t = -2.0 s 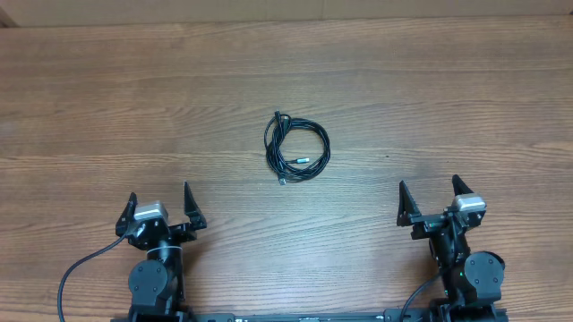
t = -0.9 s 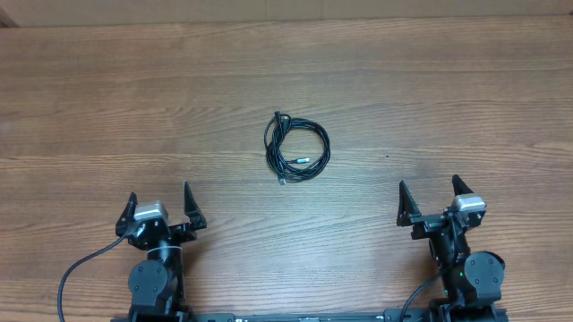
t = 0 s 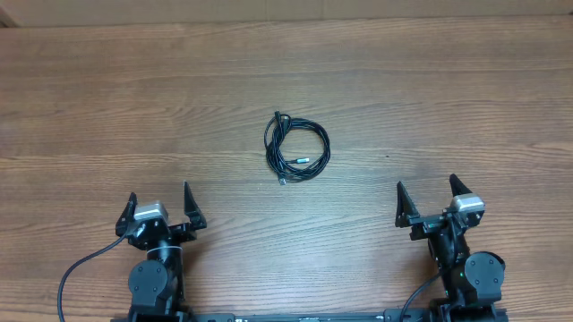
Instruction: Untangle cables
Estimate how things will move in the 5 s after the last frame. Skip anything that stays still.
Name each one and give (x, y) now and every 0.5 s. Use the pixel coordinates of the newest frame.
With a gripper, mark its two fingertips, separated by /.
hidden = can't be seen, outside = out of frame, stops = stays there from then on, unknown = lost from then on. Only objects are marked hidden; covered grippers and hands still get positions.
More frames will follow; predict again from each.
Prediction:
robot's left gripper: (136, 194)/(184, 184) (141, 192)/(189, 185) (147, 198)/(196, 194) (126, 139)/(189, 138) (190, 87)/(241, 88) (243, 129)/(271, 124) (257, 136)/(277, 138) (264, 135)/(285, 133) (240, 122)/(264, 123) (260, 117)/(284, 121) (240, 117)/(264, 121)
robot's right gripper: (401, 183)/(448, 175) (401, 183)/(447, 175) (415, 184)/(462, 183) (426, 118)/(480, 118) (415, 92)/(468, 91) (400, 100)/(443, 106) (401, 106)/(447, 109) stops

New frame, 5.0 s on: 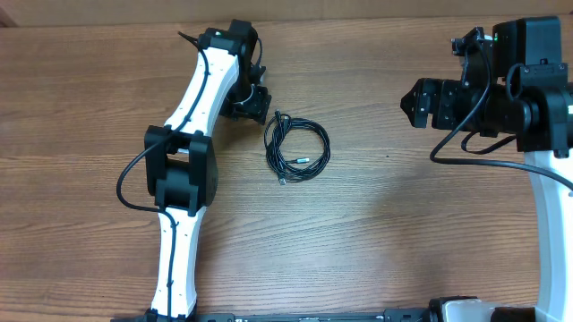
robot's left gripper: (240, 117)/(264, 121) (247, 122)/(271, 126) (252, 123)/(271, 126) (269, 136)/(269, 136) (273, 96)/(273, 96) (259, 68)/(268, 68) (239, 103)/(273, 110) (234, 120)/(267, 124) (216, 84)/(253, 83) (225, 69)/(266, 68) (223, 64)/(265, 63)
robot's right gripper: (404, 104)/(450, 107) (404, 104)/(450, 107) (404, 104)/(450, 107) (404, 105)/(450, 108) (405, 101)/(449, 103) (397, 94)/(447, 97) (392, 100)/(440, 104) (386, 93)/(426, 102) (319, 131)/(352, 141) (314, 147)/(344, 157) (309, 141)/(338, 150)

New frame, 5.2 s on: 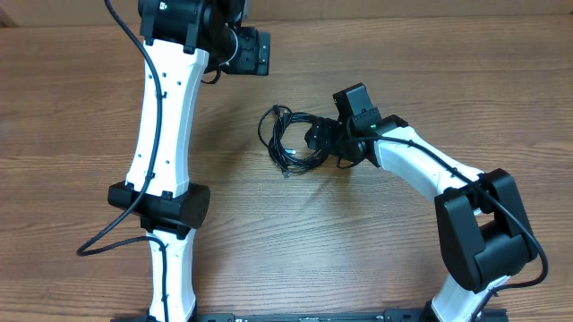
short black cable: (295, 140) (287, 144) (318, 125) (328, 105) (357, 92) (366, 99) (355, 109) (352, 132) (349, 167) stops
black cable with silver plugs: (298, 142) (290, 147) (319, 126) (329, 109) (358, 96) (367, 103) (356, 115) (353, 136) (350, 168) stops
black cable with black plugs: (298, 141) (290, 146) (319, 125) (329, 107) (358, 94) (367, 101) (356, 113) (353, 135) (350, 167) stops
robot's left gripper: (225, 64)/(268, 64) (226, 64)/(269, 64) (222, 63)/(267, 65) (216, 67)/(264, 71) (228, 66)/(274, 76) (295, 48)/(321, 74) (323, 32)/(340, 58) (341, 48)/(347, 62) (340, 58)/(340, 59) (283, 38)/(306, 50) (264, 62)/(292, 72)
robot's right gripper: (308, 137)/(335, 146) (321, 153)/(321, 153) (320, 107)/(320, 107) (340, 68)/(340, 68) (382, 46)/(382, 46) (384, 55)/(384, 55) (383, 56)/(383, 56) (375, 60)/(375, 60) (374, 60)/(374, 60) (346, 90)/(377, 88) (339, 122)/(376, 126)

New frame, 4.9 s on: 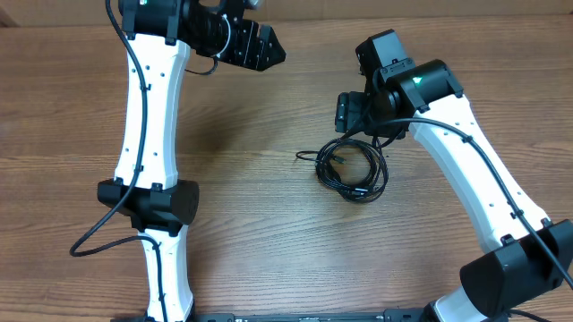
short black cable: (349, 167) (349, 167) (349, 167) (349, 167) (349, 167) (324, 128) (289, 73) (292, 55) (266, 29) (290, 40) (271, 24)
black cable with silver plugs: (351, 168) (351, 168) (351, 168) (351, 168) (351, 168) (325, 129) (291, 75) (301, 76) (268, 35) (292, 48) (274, 31)
black cable with black plugs: (351, 167) (351, 167) (351, 167) (351, 167) (351, 167) (325, 128) (291, 75) (300, 74) (267, 35) (291, 48) (273, 31)
robot's left gripper: (257, 52)/(285, 57) (262, 80)/(298, 101) (277, 121)/(290, 145) (288, 135)/(297, 160) (310, 141)/(316, 162) (308, 143)/(308, 143) (307, 48)/(307, 48) outside outside outside outside
robot's right gripper: (339, 122)/(375, 126) (370, 85)/(411, 92) (415, 52)/(471, 60) (412, 60)/(469, 67) (412, 64)/(468, 70) (414, 66)/(467, 72) (427, 66)/(448, 69) (391, 77)/(411, 75) (332, 101)/(372, 81) (332, 93)/(336, 90) (309, 94)/(346, 69)

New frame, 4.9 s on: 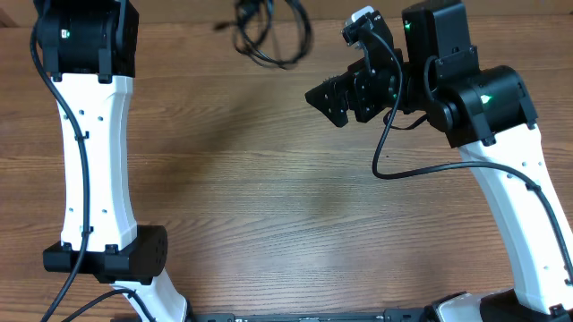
short black cable: (269, 23) (288, 29) (358, 21) (425, 44) (382, 60) (337, 65) (338, 66) (340, 67) (332, 75) (322, 86) (288, 98)
black cable with silver plugs: (271, 30) (290, 38) (369, 25) (438, 71) (398, 84) (354, 82) (355, 85) (355, 87) (355, 95) (354, 104) (367, 114)
black cable with black plugs: (270, 30) (288, 38) (372, 25) (432, 44) (404, 48) (373, 47) (379, 51) (385, 55) (392, 70) (398, 88) (415, 103)
robot's left gripper: outside outside outside outside outside outside (49, 6)/outside (179, 41)/(228, 49) (263, 41)/(294, 80) (309, 47)/(315, 54) (195, 75)/(195, 75)
robot's right gripper: (310, 97)/(346, 72) (312, 76)/(312, 76) (415, 56)/(415, 56) (535, 54)/(535, 55) (360, 82)/(360, 82) (385, 54)/(385, 54) (384, 58)/(384, 58) (388, 64)/(388, 64) (405, 79)/(405, 79) (396, 106)/(396, 106) (428, 79)/(428, 79)

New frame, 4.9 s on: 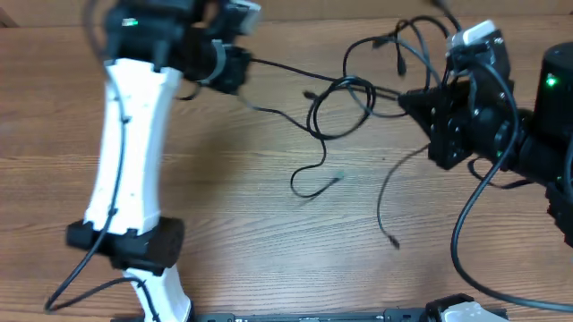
short black cable: (313, 94) (189, 113) (115, 119) (135, 111) (119, 153) (89, 180) (76, 188) stops
black cable with silver plugs: (354, 112) (421, 125) (443, 133) (385, 132) (362, 145) (338, 159) (328, 165) (328, 165) (326, 166) (321, 167) (319, 168)
black cable with black plugs: (403, 103) (465, 103) (473, 104) (393, 110) (381, 121) (366, 148) (360, 163) (360, 163) (359, 164) (357, 167) (356, 168)
robot's left gripper: (235, 77)/(235, 77) (65, 91)/(65, 91) (72, 82)/(72, 82) (111, 67)/(111, 67) (72, 79)/(72, 79) (175, 48)/(228, 51) (206, 52)/(259, 59) (166, 54)/(227, 60) (164, 72)/(225, 77) (163, 81)/(224, 86) (165, 70)/(225, 76)
robot's right gripper: (409, 95)/(409, 95) outside (468, 51)/(468, 51) (372, 74)/(372, 74) (382, 84)/(382, 84) (386, 81)/(389, 81) (354, 102)/(379, 96) (334, 166)/(354, 161) (319, 165)/(338, 151) (330, 178)/(330, 178) (328, 90)/(328, 90)

